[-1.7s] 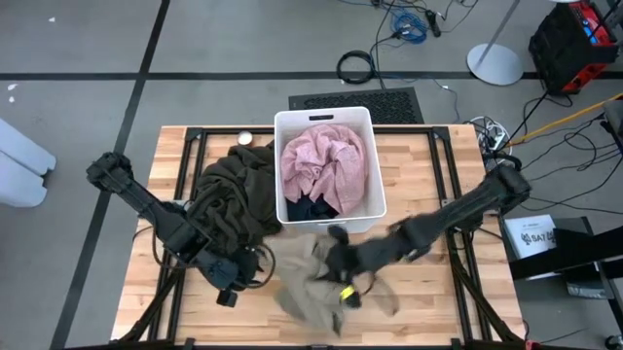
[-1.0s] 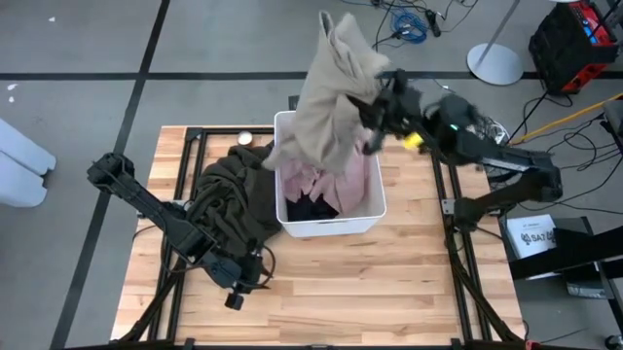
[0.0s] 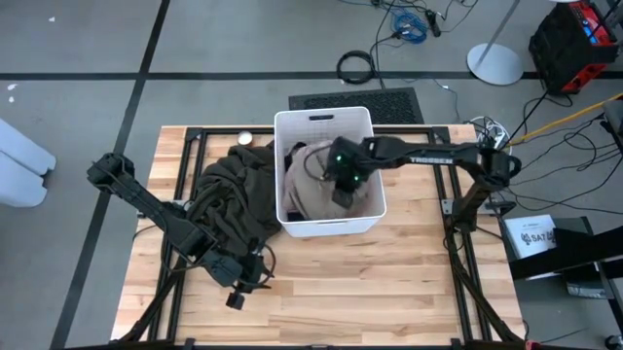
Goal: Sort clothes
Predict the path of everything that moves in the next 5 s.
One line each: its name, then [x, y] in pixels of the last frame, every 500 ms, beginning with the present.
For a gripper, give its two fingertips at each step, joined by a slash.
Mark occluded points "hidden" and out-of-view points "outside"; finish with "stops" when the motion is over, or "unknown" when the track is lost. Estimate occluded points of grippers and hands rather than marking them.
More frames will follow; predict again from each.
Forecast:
beige garment: [323, 185] [324, 191] [324, 195] [322, 195] [324, 196] [324, 196] [327, 194] [339, 192] [363, 188] [386, 187] [389, 187]
white plastic basket: [329, 171] [328, 172] [328, 173] [328, 173] [328, 173] [328, 173] [328, 173] [340, 170] [366, 168] [389, 167] [392, 167]
pink garment: [324, 176] [324, 175] [323, 175] [323, 175] [323, 175] [323, 175] [323, 175] [338, 171] [362, 167] [384, 166] [386, 166]
robot's left gripper: [276, 277]/[272, 287] [279, 272]/[276, 282] [280, 272]/[276, 283] [280, 273]/[277, 283] [272, 262]/[271, 272] [260, 213]/[262, 222] [267, 183]/[268, 192] [287, 177]/[287, 186] [316, 172]/[315, 180] [339, 168]/[338, 177] [289, 189]/[287, 198]
robot's right gripper: [335, 194]/[335, 193] [337, 212]/[338, 211] [335, 210]/[339, 200] [325, 190]/[330, 179] [334, 187]/[338, 175] [352, 204]/[358, 188] [367, 247]/[373, 228] [381, 269]/[387, 252] [384, 270]/[389, 256] stops

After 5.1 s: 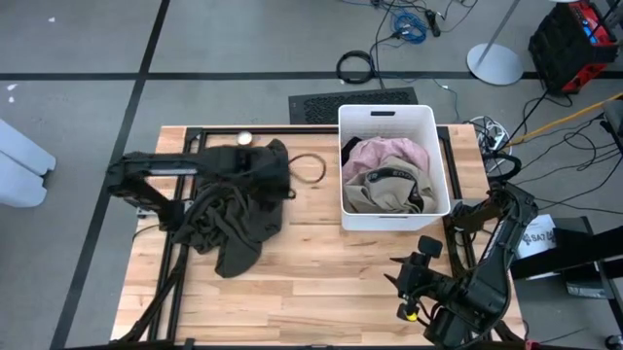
dark olive hoodie: [235, 205] [235, 205] [240, 202] [245, 199] [277, 222] [293, 245] [300, 255] [299, 255] [300, 253] [315, 242] [324, 220]
robot's left gripper: [280, 195]/[278, 205] [257, 224]/[254, 233] [261, 220]/[258, 227] [263, 217]/[263, 217] [258, 177]/[258, 177] [265, 187]/[265, 187] [266, 193]/[266, 193] [263, 194]/[263, 195] [258, 196]/[258, 197] [255, 199]/[255, 199] [233, 146]/[233, 146]
robot's right gripper: [386, 273]/[391, 259] [391, 285]/[395, 271] [390, 285]/[394, 271] [390, 285]/[394, 271] [385, 290]/[388, 275] [362, 296]/[366, 281] [339, 321]/[338, 308] [339, 332]/[338, 325] [347, 303]/[347, 303] [401, 229]/[401, 229] [443, 151]/[443, 151]

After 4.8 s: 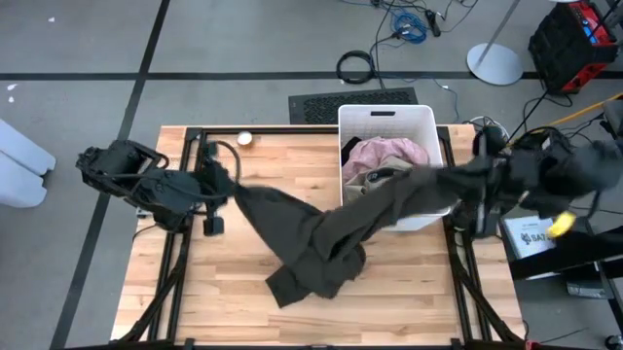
dark olive hoodie: [329, 231] [316, 202] [306, 186] [307, 223] [309, 243] [310, 249] [309, 249] [307, 251] [306, 252] [301, 255] [295, 258]
robot's left gripper: [250, 190]/[250, 190] [206, 106]/[206, 106] [228, 142]/[229, 143] [225, 229]/[225, 232] [228, 266]/[228, 277] [306, 260]/[307, 273] [325, 249]/[327, 260] [322, 258]/[322, 260] [282, 278]/[282, 279] [241, 290]/[241, 290] [226, 279]/[226, 279]
robot's right gripper: [430, 173]/[430, 173] [449, 161]/[449, 161] [451, 171]/[451, 171] [441, 214]/[441, 214] [413, 295]/[413, 295] [405, 300]/[405, 300] [404, 300]/[404, 300] [403, 301]/[403, 300] [401, 305]/[401, 305] [352, 332]/[350, 322] [363, 294]/[362, 280]

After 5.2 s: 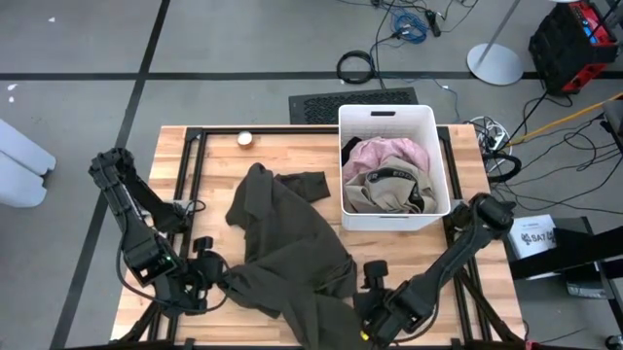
dark olive hoodie: [292, 259] [292, 259] [293, 260] [303, 272] [305, 286] [294, 216] [282, 149] [291, 221] [281, 281] [283, 278] [284, 276]
robot's left gripper: [225, 281]/[225, 281] [226, 280]/[226, 280] [235, 281]/[235, 281] [241, 309]/[241, 309] [184, 266]/[184, 266] [191, 150]/[191, 150] [159, 92]/[159, 92] [237, 234]/[237, 234] [229, 297]/[229, 297] [242, 247]/[242, 247] [243, 257]/[244, 258]
robot's right gripper: [363, 300]/[362, 287] [349, 296]/[348, 284] [352, 287]/[352, 286] [353, 278]/[353, 278] [420, 267]/[420, 267] [353, 138]/[353, 138] [370, 96]/[370, 96] [324, 257]/[324, 257] [309, 290]/[309, 290] [305, 252]/[305, 252] [318, 254]/[318, 254]

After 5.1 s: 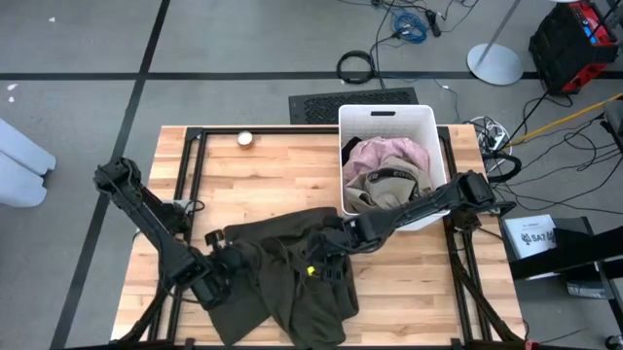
robot's left gripper: [240, 258]/[241, 262] [228, 233]/[232, 245] [230, 231]/[234, 240] [229, 229]/[233, 238] [232, 235]/[232, 236] [227, 212]/[228, 212] [288, 240]/[288, 240] [330, 268]/[330, 269] [346, 270]/[346, 270] [345, 267]/[345, 268] [342, 273]/[342, 273]
robot's right gripper: [318, 257]/[318, 256] [317, 268]/[318, 255] [342, 300]/[341, 284] [341, 308]/[341, 291] [341, 309]/[341, 292] [344, 307]/[344, 290] [356, 305]/[356, 287] [351, 304]/[350, 288] [339, 292]/[335, 280] [331, 286]/[327, 275] [331, 278]/[331, 277]

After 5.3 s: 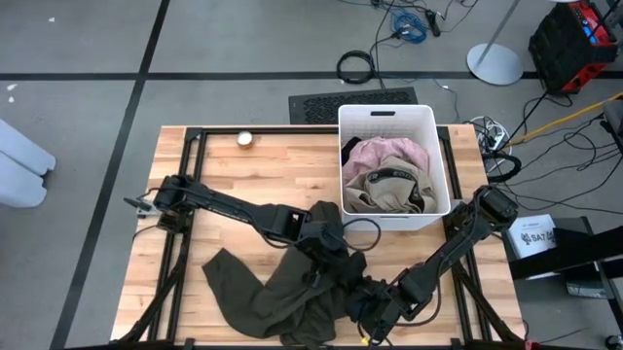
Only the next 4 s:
dark olive hoodie: [288, 286] [292, 284] [292, 286] [292, 286] [292, 286] [291, 286] [290, 284] [299, 295] [315, 266]
robot's left gripper: [343, 263]/[340, 270] [308, 240]/[304, 254] [312, 271]/[306, 284] [311, 268]/[305, 281] [310, 268]/[305, 281] [305, 266]/[300, 279] [296, 248]/[290, 263] [288, 245]/[282, 260] [284, 231]/[282, 246]
robot's right gripper: [334, 279]/[334, 279] [346, 295]/[346, 295] [343, 299]/[342, 297] [344, 307]/[338, 293] [340, 309]/[333, 292] [337, 299]/[337, 298] [337, 292]/[337, 291] [330, 280]/[330, 280] [333, 248]/[333, 248]

